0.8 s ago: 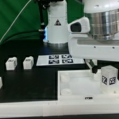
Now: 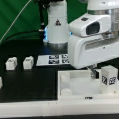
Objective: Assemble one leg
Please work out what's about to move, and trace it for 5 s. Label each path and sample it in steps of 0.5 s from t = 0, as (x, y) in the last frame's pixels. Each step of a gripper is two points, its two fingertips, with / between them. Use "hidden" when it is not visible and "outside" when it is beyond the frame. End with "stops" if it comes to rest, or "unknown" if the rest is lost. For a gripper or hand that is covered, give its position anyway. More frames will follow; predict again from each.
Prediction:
gripper: (98, 77)/(118, 71) (104, 75)/(113, 72) (103, 75)/(114, 73) (102, 73)/(114, 74) (105, 72)/(113, 76) (103, 70)/(118, 78) (100, 71)/outside (98, 74)/outside (97, 78)/(118, 71) (101, 77)/(115, 73) (103, 76)/(113, 74)

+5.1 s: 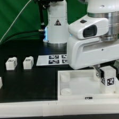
white table leg with tags: (108, 80) (108, 80) (107, 80) (109, 80) (109, 80) (109, 80) (109, 80) (107, 81) (103, 80) (99, 80) (97, 79)
white square tabletop: (89, 85) (89, 85) (89, 85) (89, 85) (89, 85) (89, 85) (89, 85) (88, 85) (84, 83) (81, 82) (79, 82)
gripper: (103, 76)/(113, 74) (102, 75)/(114, 75) (104, 73)/(113, 77) (102, 72)/(116, 79) (98, 73)/outside (97, 76)/outside (96, 79)/(118, 73) (102, 77)/(112, 74) (102, 76)/(114, 75) (98, 74)/(109, 76) (91, 73)/(102, 77)

